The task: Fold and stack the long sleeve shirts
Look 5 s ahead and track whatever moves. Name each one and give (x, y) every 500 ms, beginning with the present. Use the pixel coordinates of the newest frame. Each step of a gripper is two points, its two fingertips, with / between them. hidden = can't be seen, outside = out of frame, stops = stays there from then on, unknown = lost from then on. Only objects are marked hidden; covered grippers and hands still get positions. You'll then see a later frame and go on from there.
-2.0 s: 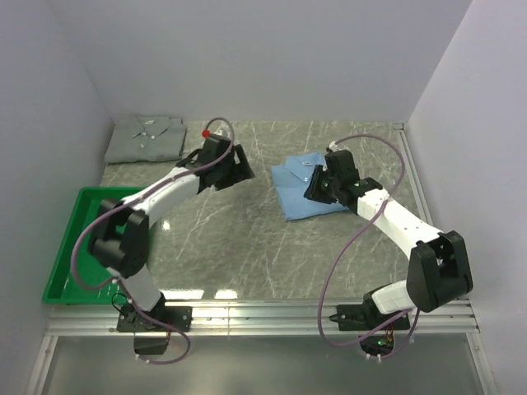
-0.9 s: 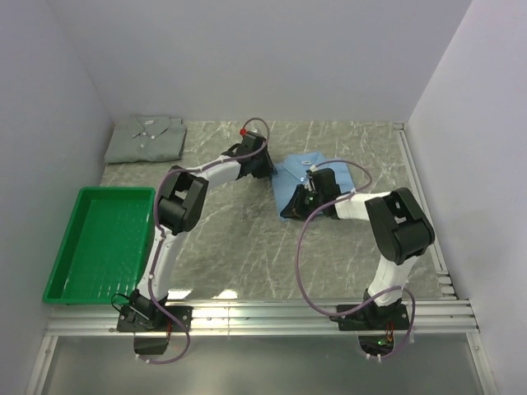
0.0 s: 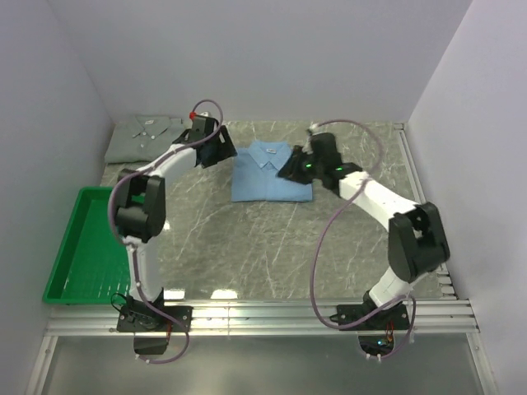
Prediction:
blue folded shirt: (272, 174) (272, 174) (265, 175) (263, 175) (265, 175) (265, 175) (265, 175) (265, 176) (265, 177) (262, 179) (253, 169)
robot's left gripper: (218, 162)/(236, 154) (242, 183)/(259, 174) (224, 184)/(240, 174) (208, 187)/(228, 173) (208, 207)/(227, 190) (224, 207)/(239, 188) (236, 202)/(248, 182) (244, 199)/(253, 179) (248, 193)/(255, 176) (251, 189)/(252, 188) (241, 174)/(242, 173)
robot's right gripper: (278, 175)/(284, 177) (308, 186)/(312, 189) (289, 202)/(293, 204) (274, 200)/(287, 194) (285, 214)/(294, 203) (283, 209)/(283, 209) (271, 211)/(271, 211) (267, 215)/(267, 215) (264, 214)/(264, 214) (261, 210)/(265, 207) (281, 193)/(300, 186)

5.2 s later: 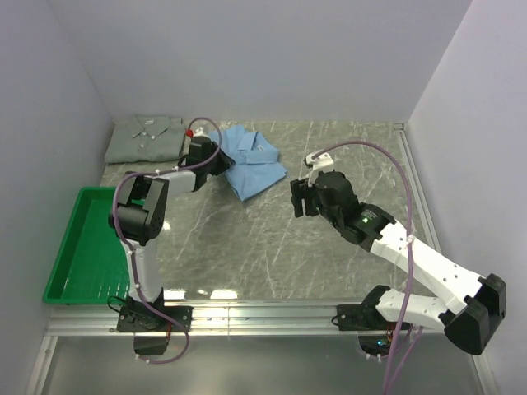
blue folded shirt: (248, 161) (234, 149) (205, 141) (166, 138) (145, 138) (142, 135) (143, 138) stops
robot's left gripper: (232, 163)/(234, 162) (215, 145)/(217, 145) (187, 139)/(189, 138) (145, 141)/(146, 139) (134, 138)/(134, 136) (134, 134)/(134, 133) (138, 144)/(138, 142) (137, 160)/(139, 147) (128, 157)/(131, 146) (116, 170)/(122, 150) (108, 151)/(113, 138)
robot's right gripper: (293, 198)/(314, 191) (298, 198)/(319, 192) (300, 199)/(321, 193) (301, 199)/(322, 192) (301, 199)/(322, 192) (301, 200)/(321, 193) (301, 200)/(321, 193) (300, 201)/(320, 194) (301, 200)/(321, 193) stops

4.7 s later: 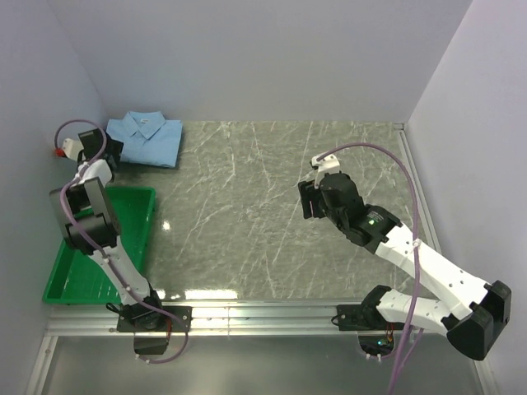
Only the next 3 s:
robot's left gripper: (111, 171)/(118, 149) (124, 155)/(128, 147) (127, 166)/(135, 153) (72, 123)/(98, 101) (50, 189)/(87, 171) (88, 229)/(116, 209) (98, 229)/(124, 209)
robot's right gripper: (303, 199)/(322, 193) (304, 198)/(323, 192) (304, 198)/(324, 192) (329, 179)/(356, 180) (371, 184)/(400, 194) (368, 199)/(398, 207) (372, 198)/(402, 206)

